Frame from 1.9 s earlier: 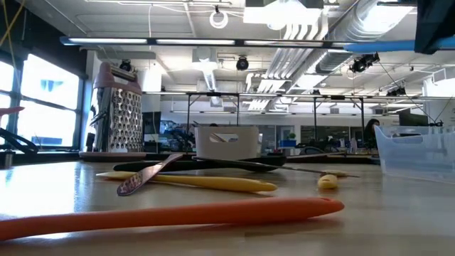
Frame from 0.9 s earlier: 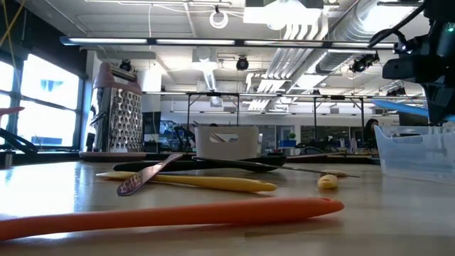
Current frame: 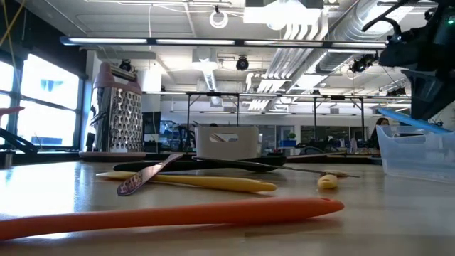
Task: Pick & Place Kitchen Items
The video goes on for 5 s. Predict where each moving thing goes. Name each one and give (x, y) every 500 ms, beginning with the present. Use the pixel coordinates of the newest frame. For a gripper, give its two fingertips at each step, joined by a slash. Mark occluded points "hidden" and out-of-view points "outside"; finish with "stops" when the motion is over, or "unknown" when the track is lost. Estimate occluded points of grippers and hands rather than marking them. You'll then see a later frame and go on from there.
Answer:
iridescent metal knife: (275, 167) (275, 167) (275, 167) (275, 167) (275, 167) (275, 167) (274, 167) (273, 167) (265, 163) (254, 158) (237, 127)
robot's left gripper: outside (148, 16)/(131, 7) (202, 55)/(178, 29) (244, 75)/(226, 62) (255, 123)/(238, 117) (253, 154)/(236, 155) (252, 163)/(232, 160) (249, 165)/(240, 163) (244, 165)/(242, 165) (232, 160)/(231, 160) (224, 124)/(222, 124)
robot's right gripper: (415, 116)/(423, 115) (384, 86)/(389, 89) (346, 23)/(347, 30) outside outside stops

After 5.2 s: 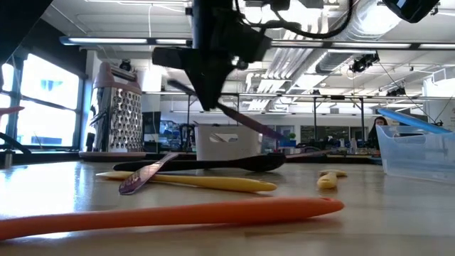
iridescent metal knife: (229, 112) (238, 63) (220, 80) (223, 102) (215, 107) (215, 112) (220, 119) (216, 124) (218, 131) (219, 134) (220, 135)
robot's left gripper: (211, 101)/(209, 101) (226, 57)/(224, 58) (225, 80)/(225, 80) (221, 101)/(223, 100) (213, 110)/(214, 109) (222, 109)/(224, 108) (227, 121)/(230, 119) (217, 123)/(220, 121) (224, 124)/(227, 122) (229, 100)/(233, 96) (236, 60)/(237, 53)
robot's right gripper: outside outside/(368, 7) outside outside outside outside outside outside outside stops

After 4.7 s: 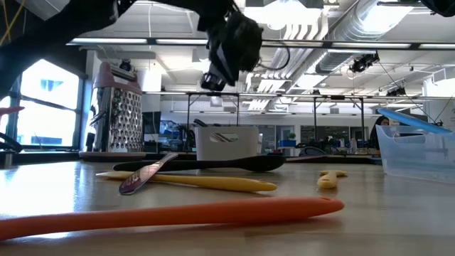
robot's left gripper: (234, 76)/(237, 71) (231, 77)/(232, 74) (237, 74)/(237, 68) (222, 99)/(222, 91) (227, 126)/(221, 121) (269, 107)/(270, 115) (305, 96)/(311, 109) (307, 114)/(311, 130) (296, 84)/(297, 99) outside outside
robot's right gripper: outside outside outside outside outside outside outside outside outside (351, 21)/(344, 25) (307, 123)/(305, 118)

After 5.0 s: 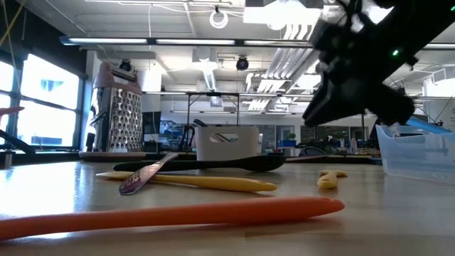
iridescent metal knife: (290, 159) (290, 159) (290, 159) (290, 159) (288, 159) (280, 159) (274, 157) (276, 145) (280, 127) (285, 108) (279, 96)
robot's right gripper: (307, 123)/(305, 118) (304, 132)/(303, 125) (312, 152)/(310, 146) (315, 163)/(312, 155) (307, 159)/(305, 151) (305, 164)/(304, 159) (305, 161)/(305, 161) (305, 145)/(305, 145) (301, 120)/(301, 120) (308, 95)/(308, 95) (312, 26)/(312, 26)

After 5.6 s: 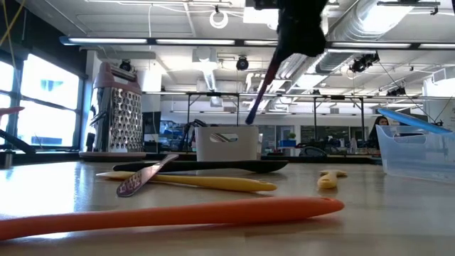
iridescent metal knife: (265, 85) (257, 90) (258, 109) (255, 120) (250, 127) (249, 133) (248, 139) stops
robot's right gripper: (279, 59)/(279, 59) (266, 71)/(266, 71) (268, 92)/(269, 91) (263, 108)/(263, 108) (251, 115)/(252, 115) (243, 120)/(247, 116) (212, 93)/(215, 91) (351, 69)/(329, 78) (415, 130)/(388, 130) (360, 141)/(337, 138) (347, 163)/(326, 161)

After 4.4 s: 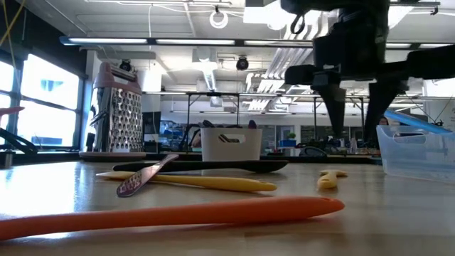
yellow silicone utensil: (330, 178) (330, 178) (327, 178) (321, 178) (315, 176) (306, 170) (299, 166) (295, 174) (299, 175) stops
robot's right gripper: (366, 140)/(341, 137) (348, 158)/(327, 156) (348, 175)/(327, 173) (360, 190)/(338, 188) (355, 191)/(334, 188) (349, 192)/(337, 190) (346, 192)/(336, 190) (342, 174)/(334, 173) (339, 165)/(339, 165) (335, 166)/(335, 166) (334, 167)/(317, 162)

